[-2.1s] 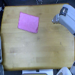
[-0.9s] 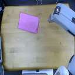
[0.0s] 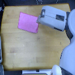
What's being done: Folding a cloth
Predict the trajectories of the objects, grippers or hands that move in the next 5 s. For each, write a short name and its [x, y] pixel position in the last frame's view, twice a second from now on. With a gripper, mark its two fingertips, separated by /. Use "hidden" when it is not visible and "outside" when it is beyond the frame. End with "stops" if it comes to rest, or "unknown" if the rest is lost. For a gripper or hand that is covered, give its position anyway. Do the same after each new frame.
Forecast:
robot gripper: [39, 24]/[45, 24] [36, 23]/[42, 24] [36, 24]/[42, 24] [36, 24]/[42, 25] [36, 24]/[41, 25] [37, 24]/[40, 24] [38, 24]/[39, 24] [38, 23]/[39, 23] [38, 22]/[39, 22] [37, 20]/[37, 20] [33, 18]/[34, 18]

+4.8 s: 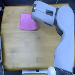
pink cloth: [29, 22] [28, 21] [26, 21] [25, 21] [25, 22] [24, 22] [24, 22] stops
robot gripper: [35, 18]/[36, 18] [31, 18]/[32, 18] [26, 18]/[27, 18] [23, 18]/[24, 19] [21, 20]/[22, 21] [21, 20]/[22, 20] [20, 20]/[22, 20] [18, 19]/[23, 21] [18, 18]/[23, 20] [18, 15]/[24, 18] [20, 11]/[26, 13]

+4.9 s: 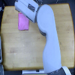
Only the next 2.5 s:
robot gripper: [19, 12]/[25, 14] [23, 7]/[29, 9] [30, 3]/[37, 4] [39, 5]/[46, 6] [46, 11]/[54, 12] [51, 15]/[58, 16]

